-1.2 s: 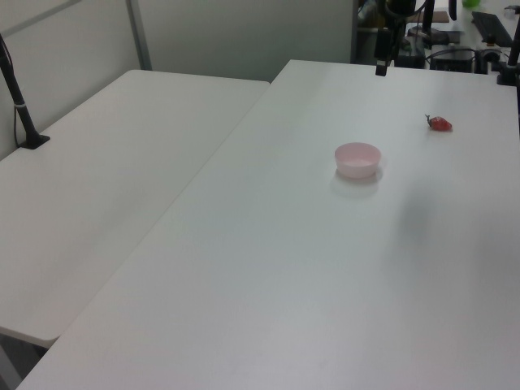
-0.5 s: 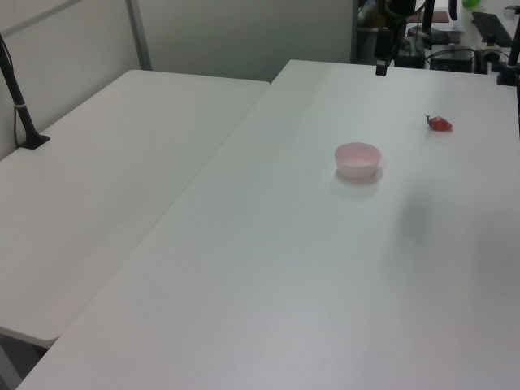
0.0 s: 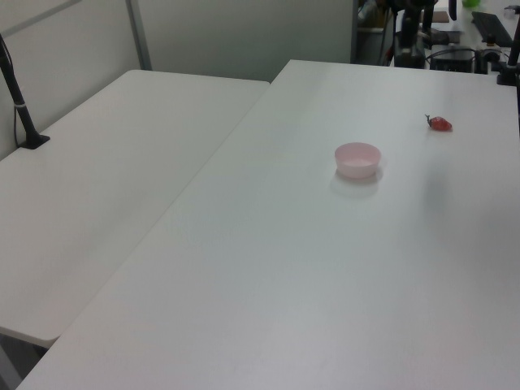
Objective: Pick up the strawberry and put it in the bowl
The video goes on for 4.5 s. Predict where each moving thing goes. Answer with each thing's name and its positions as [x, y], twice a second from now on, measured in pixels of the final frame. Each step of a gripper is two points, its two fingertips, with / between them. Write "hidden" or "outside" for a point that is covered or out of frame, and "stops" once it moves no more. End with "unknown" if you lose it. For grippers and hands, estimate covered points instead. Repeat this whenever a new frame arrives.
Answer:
red strawberry: [440, 124] [440, 124] [440, 124] [438, 124] [423, 120] [390, 116] [363, 140] [350, 165] stops
gripper: [413, 44]/[408, 61] [444, 63]/[441, 79] [445, 101]/[442, 118] [446, 120]/[443, 131] [435, 126]/[434, 132] [391, 114]/[389, 119] [366, 143]/[360, 148] [359, 136]/[345, 148] [410, 56]/[392, 66] [415, 44]/[398, 56]

